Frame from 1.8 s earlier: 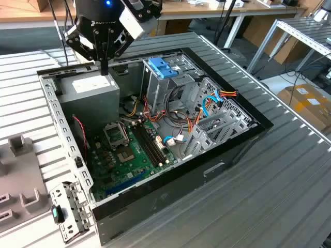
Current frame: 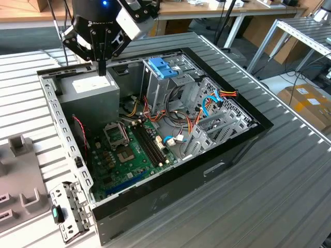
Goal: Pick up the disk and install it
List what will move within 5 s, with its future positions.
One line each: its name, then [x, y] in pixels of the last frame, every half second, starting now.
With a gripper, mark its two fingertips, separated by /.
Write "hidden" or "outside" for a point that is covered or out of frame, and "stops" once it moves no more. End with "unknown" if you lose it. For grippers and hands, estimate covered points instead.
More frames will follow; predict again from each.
gripper: [104, 75]/[104, 75] [101, 76]/[101, 76] [98, 77]/[98, 77] [94, 77]/[94, 78] [91, 78]/[91, 78] [90, 78]/[89, 78] [90, 78]/[89, 79] [89, 79]/[89, 79] [87, 79]/[87, 79] [85, 79]/[85, 79] [82, 80]/[82, 80]

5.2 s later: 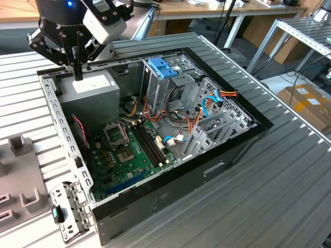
gripper: [81, 80]/[80, 81] [76, 82]/[76, 82] [72, 82]/[72, 83] [67, 83]/[67, 84] [65, 84]/[65, 84] [64, 84]/[64, 84] [62, 85]/[62, 85] [60, 85]/[60, 85] [58, 86]/[58, 86] [57, 86]/[56, 86] [55, 86]/[55, 86]

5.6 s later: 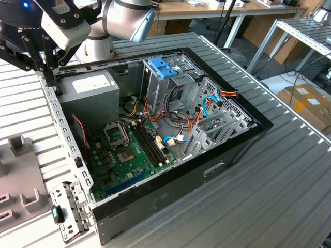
gripper: [54, 87]/[54, 87] [54, 87]/[54, 87] [53, 87]/[52, 87] [49, 88]/[49, 88] [46, 88]/[46, 88] [46, 88]/[46, 89] [45, 89]/[45, 89] [44, 89]/[43, 89] [42, 89]/[42, 89] [41, 90]/[40, 90] [39, 90]/[39, 90]

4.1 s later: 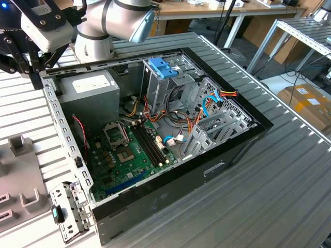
gripper: [42, 89]/[42, 89] [40, 90]/[40, 90] [39, 90]/[39, 90] [37, 90]/[37, 90] [36, 91]/[35, 91] [35, 91]/[34, 91] [35, 91]/[34, 91] [33, 91]/[33, 91] [31, 92]/[30, 92] [28, 92]/[28, 92] [27, 93]/[27, 93]

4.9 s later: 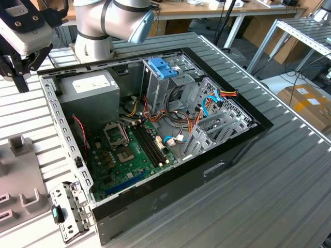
gripper: [27, 93]/[27, 93] [27, 93]/[26, 93] [25, 93]/[25, 93] [23, 94]/[23, 94] [22, 94]/[21, 94] [20, 94]/[19, 94] [17, 95]/[16, 95] [14, 96]/[14, 96] [12, 96]/[12, 96] [9, 97]/[8, 97] [6, 98]/[5, 98]

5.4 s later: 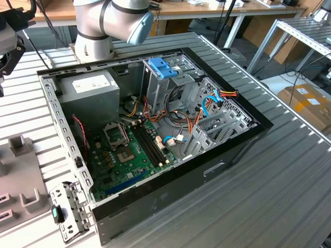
gripper: [3, 98]/[2, 98] [1, 99]/[1, 99] [1, 99]/[1, 99] outside outside outside outside outside outside outside outside

